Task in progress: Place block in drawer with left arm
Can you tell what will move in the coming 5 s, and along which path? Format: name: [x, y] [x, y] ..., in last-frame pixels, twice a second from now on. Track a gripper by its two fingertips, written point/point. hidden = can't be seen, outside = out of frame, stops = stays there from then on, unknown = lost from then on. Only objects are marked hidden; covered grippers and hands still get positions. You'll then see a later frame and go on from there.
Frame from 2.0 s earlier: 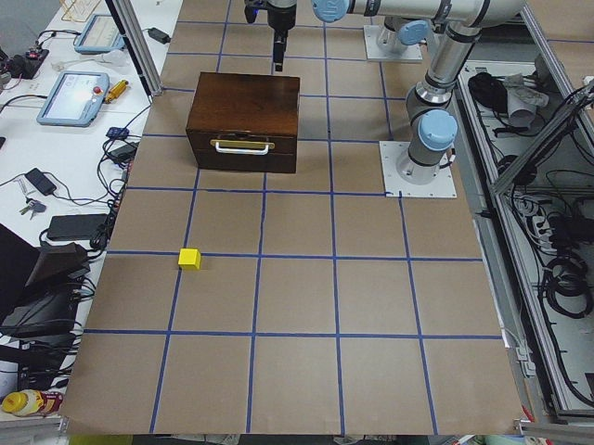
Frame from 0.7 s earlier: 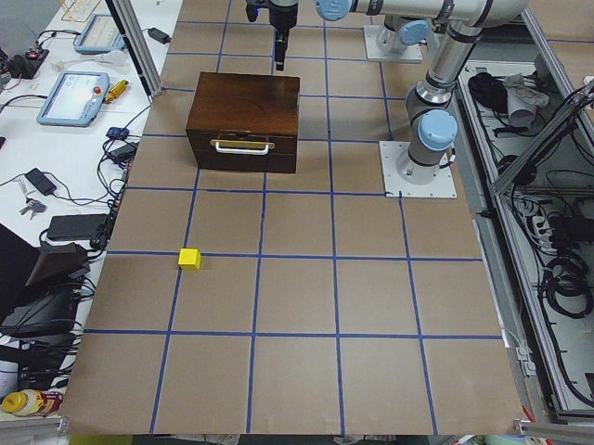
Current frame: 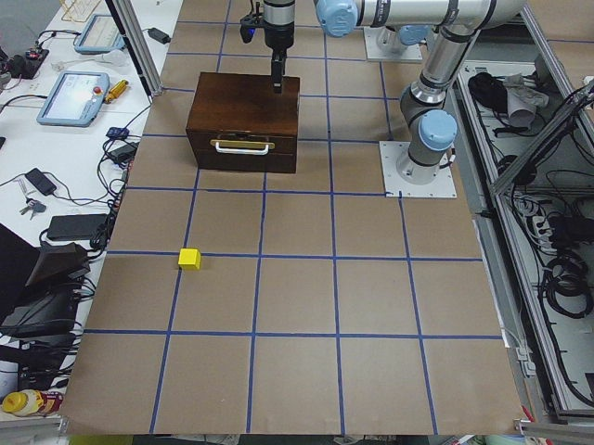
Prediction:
wooden drawer with white handle: [244, 128] [244, 128] [244, 128] [244, 128] [244, 128] [244, 128] [244, 128] [244, 128] [243, 135] [243, 142] [242, 149]
robot's left gripper: [277, 98]/[281, 81] [275, 139]/[282, 118] [268, 168]/[276, 144] [254, 178]/[261, 153] [254, 181]/[255, 155] [252, 177]/[253, 151] [248, 175]/[250, 150] [246, 180]/[249, 154] [244, 183]/[247, 158] [244, 190]/[247, 165] [246, 202]/[248, 176]

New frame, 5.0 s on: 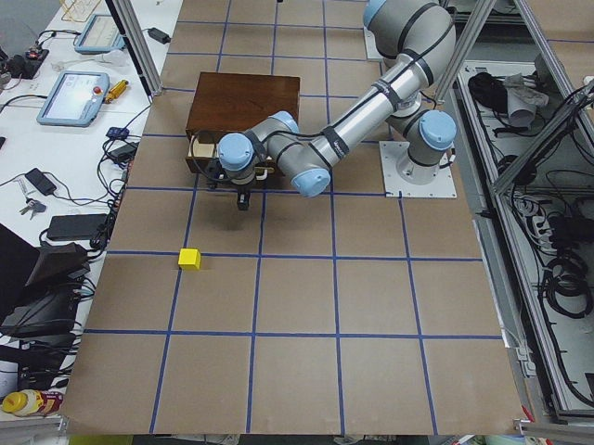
robot's left gripper: [246, 203]/[249, 177] [250, 214]/[252, 188] [250, 216]/[252, 189] [255, 207]/[257, 180] [277, 176]/[279, 149] [288, 143]/[288, 118] [281, 97]/[279, 76] [279, 74]/[278, 55] [279, 73]/[278, 54] [273, 87]/[275, 68] [259, 135]/[269, 113]

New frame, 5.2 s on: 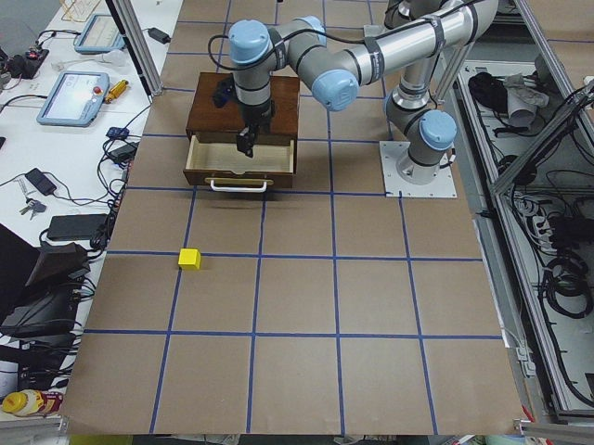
robot's left gripper: [250, 155]/[266, 133] [223, 191]/[250, 176] [196, 218]/[226, 208] [185, 239]/[215, 233] [185, 250]/[214, 248] [178, 255]/[206, 256] [176, 257]/[204, 258] [177, 257]/[205, 259] [178, 258]/[206, 259] [180, 259]/[207, 260] [186, 262]/[203, 263]

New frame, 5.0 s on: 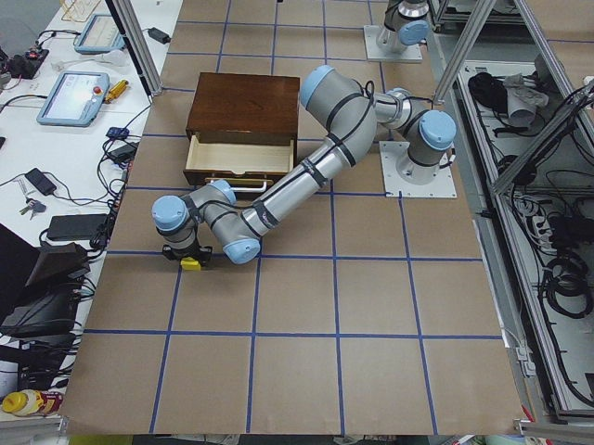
yellow block: [191, 261] [191, 261] [191, 257] [192, 248] [194, 237] [208, 206] [221, 175] [232, 153] [236, 155] [240, 157] [241, 158]
robot's left gripper: [186, 262]/[203, 263] [186, 263]/[202, 263] [186, 262]/[202, 263] [185, 261]/[202, 262] [188, 241]/[206, 242] [208, 199]/[226, 199] [222, 161]/[240, 160] [229, 160]/[245, 159] [233, 161]/[250, 160] [230, 147]/[258, 145] [251, 116]/[279, 109]

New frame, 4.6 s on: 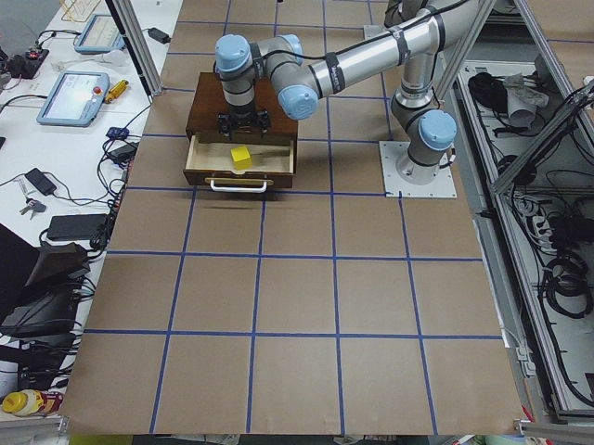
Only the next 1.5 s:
robot's left gripper: [234, 140]/[262, 137] [256, 110]/[283, 100] [268, 84]/[284, 68] [281, 69]/[284, 51]

